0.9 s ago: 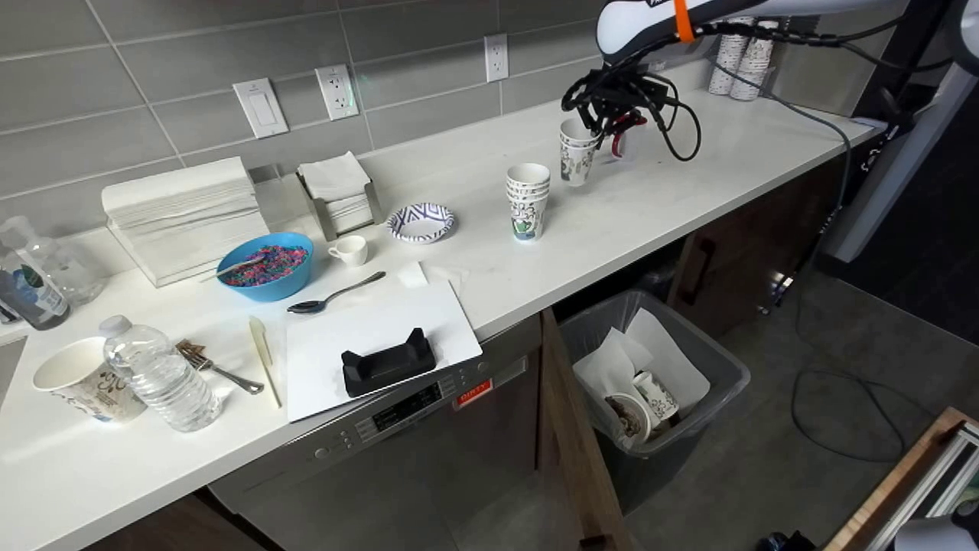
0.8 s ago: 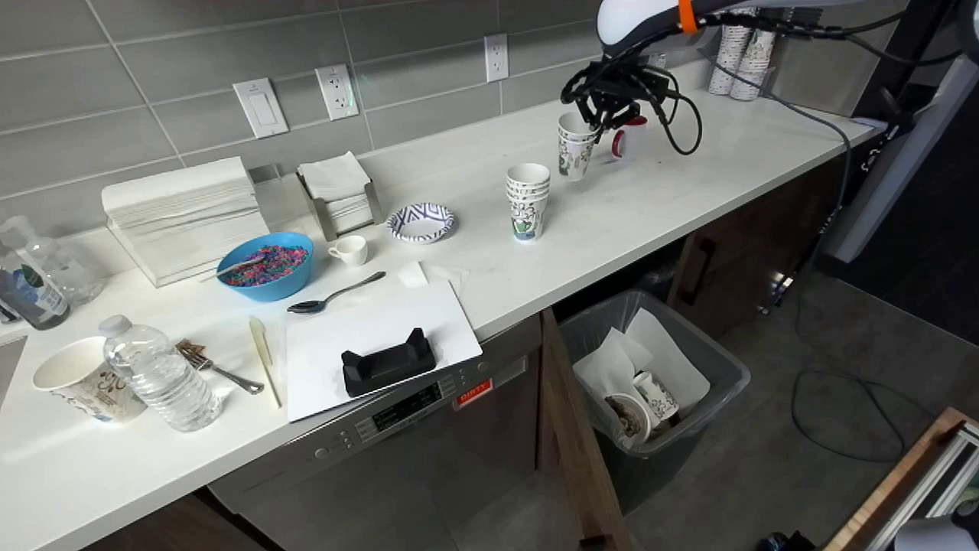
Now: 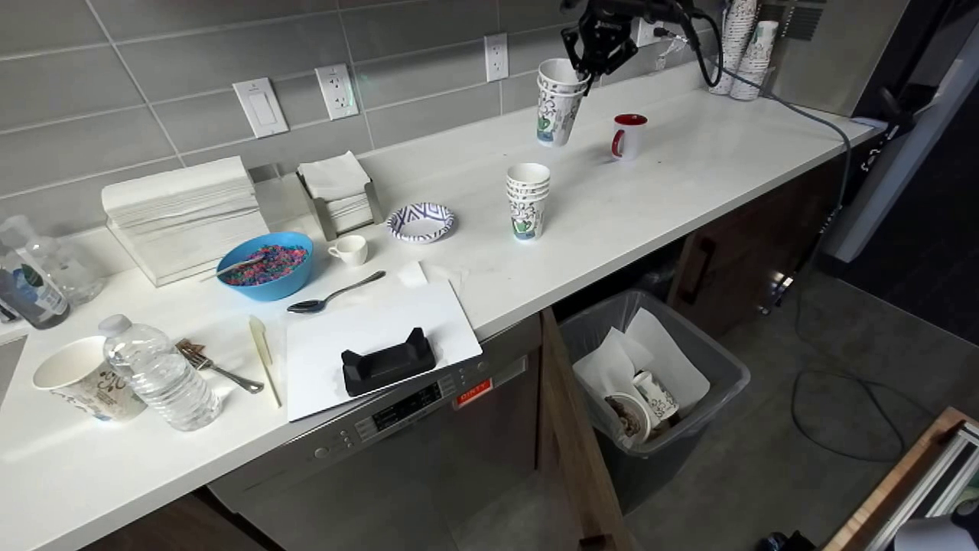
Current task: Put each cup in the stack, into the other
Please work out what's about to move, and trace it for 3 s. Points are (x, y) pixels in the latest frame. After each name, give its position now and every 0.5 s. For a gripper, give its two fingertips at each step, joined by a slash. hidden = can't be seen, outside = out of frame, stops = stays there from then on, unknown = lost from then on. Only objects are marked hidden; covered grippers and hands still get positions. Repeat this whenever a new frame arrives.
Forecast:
nested patterned paper cups: (558, 101) (546, 117) (537, 129) (531, 138) (529, 148) (528, 179) (528, 185)
gripper: (584, 94)/(582, 93) (571, 107)/(568, 107) (561, 119)/(559, 119) (551, 127)/(549, 127) (553, 133)/(551, 133) (560, 135)/(542, 134) (574, 112)/(533, 110)

